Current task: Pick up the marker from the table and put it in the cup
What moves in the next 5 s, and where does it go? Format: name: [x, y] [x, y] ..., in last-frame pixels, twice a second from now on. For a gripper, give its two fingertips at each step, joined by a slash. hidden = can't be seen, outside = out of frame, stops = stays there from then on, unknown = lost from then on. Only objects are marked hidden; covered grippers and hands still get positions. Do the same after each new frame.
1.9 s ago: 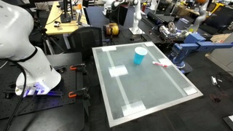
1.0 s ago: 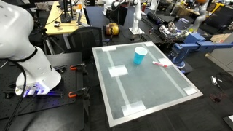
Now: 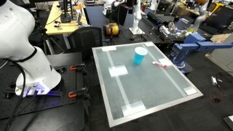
gripper: [132, 13]/[135, 4] [145, 25]/[148, 16] [149, 34]/[152, 25] [150, 33]/[152, 24] [155, 38]/[157, 29] [159, 44]/[161, 36] [157, 52]/[159, 44] [155, 57]/[157, 49] [155, 59]/[157, 51] [157, 61]/[158, 54] [157, 63]/[159, 55]

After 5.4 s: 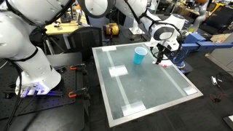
red and white marker: [160, 64] [160, 64] [160, 64] [160, 65] [165, 61] [167, 55] [166, 51] [164, 47] [161, 45] [158, 43] [156, 42]
gripper: [157, 64]/[158, 57] [156, 66]/[157, 59] [155, 66]/[156, 62] [156, 64]/[156, 63] [159, 61]/[160, 60] [167, 51]/[167, 50] [166, 45]/[167, 43] [160, 43]/[161, 42] [156, 44]/[156, 43] [152, 41]/[152, 39] [152, 41]/[152, 40]

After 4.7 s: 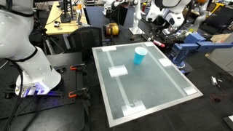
red and white marker: [156, 42] [156, 42] [156, 40] [157, 36] [153, 31] [150, 30] [147, 30] [146, 29] [146, 28] [143, 28] [141, 30]
gripper: [152, 41]/[152, 39] [152, 41]/[152, 40] [153, 39]/[154, 37] [153, 35]/[154, 33] [150, 28]/[151, 26] [147, 28]/[148, 26] [144, 28]/[146, 26] [145, 27]/[147, 25] [146, 25]/[148, 23] [142, 23]/[145, 22] [140, 26]/[143, 25]

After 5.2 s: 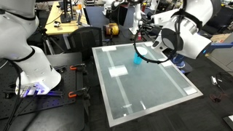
red and white marker: [140, 30] [139, 35] [139, 38] [139, 41] [140, 45] [140, 47] [140, 51] [140, 54] [140, 56] stops
gripper: [140, 27]/[142, 26] [138, 31]/[141, 31] [138, 36]/[141, 35] [139, 39]/[141, 38] [139, 42]/[142, 41] [140, 43]/[142, 43] [140, 46]/[143, 46] [139, 47]/[147, 45] [140, 45]/[150, 42] [141, 38]/[152, 34] [138, 33]/[150, 29]

